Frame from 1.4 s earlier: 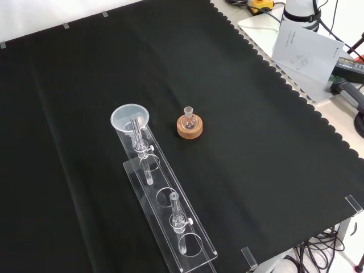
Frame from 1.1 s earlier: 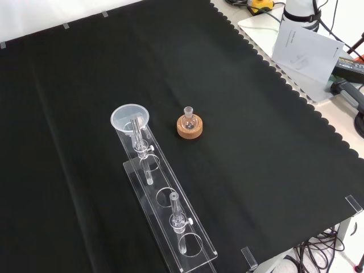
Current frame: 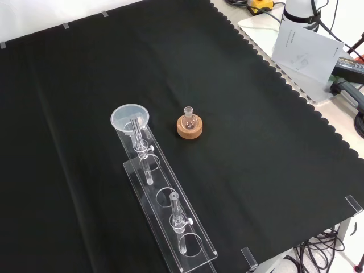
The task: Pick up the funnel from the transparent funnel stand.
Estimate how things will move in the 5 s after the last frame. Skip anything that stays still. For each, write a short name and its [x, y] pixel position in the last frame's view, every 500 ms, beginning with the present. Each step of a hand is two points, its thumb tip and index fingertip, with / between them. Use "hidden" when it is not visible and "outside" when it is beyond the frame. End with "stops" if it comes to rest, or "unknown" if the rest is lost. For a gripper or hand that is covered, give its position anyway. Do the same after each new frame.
white five-fingered robot hand: outside outside [146, 21]/[105, 13] [152, 45]/[104, 39] [160, 72]/[107, 69] [165, 87]/[108, 86] [166, 100]/[105, 101] [168, 111]/[107, 115] [167, 119]/[106, 124] [163, 123]/[103, 127] [159, 125]/[101, 130]

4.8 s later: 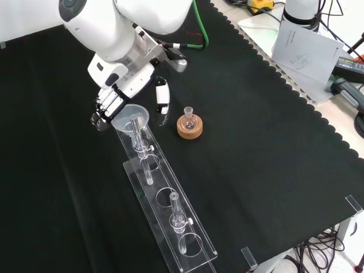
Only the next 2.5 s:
translucent plastic funnel: [130, 121] [130, 121] [135, 119] [139, 111] [142, 94] [149, 67]
glass stopcock tube: [142, 150] [142, 150] [146, 147] [148, 146] stops
white five-fingered robot hand: [160, 125]/[101, 129] [157, 126]/[101, 133] [156, 126]/[111, 129] [156, 120]/[117, 120] [158, 106]/[118, 101] [164, 81]/[123, 72]

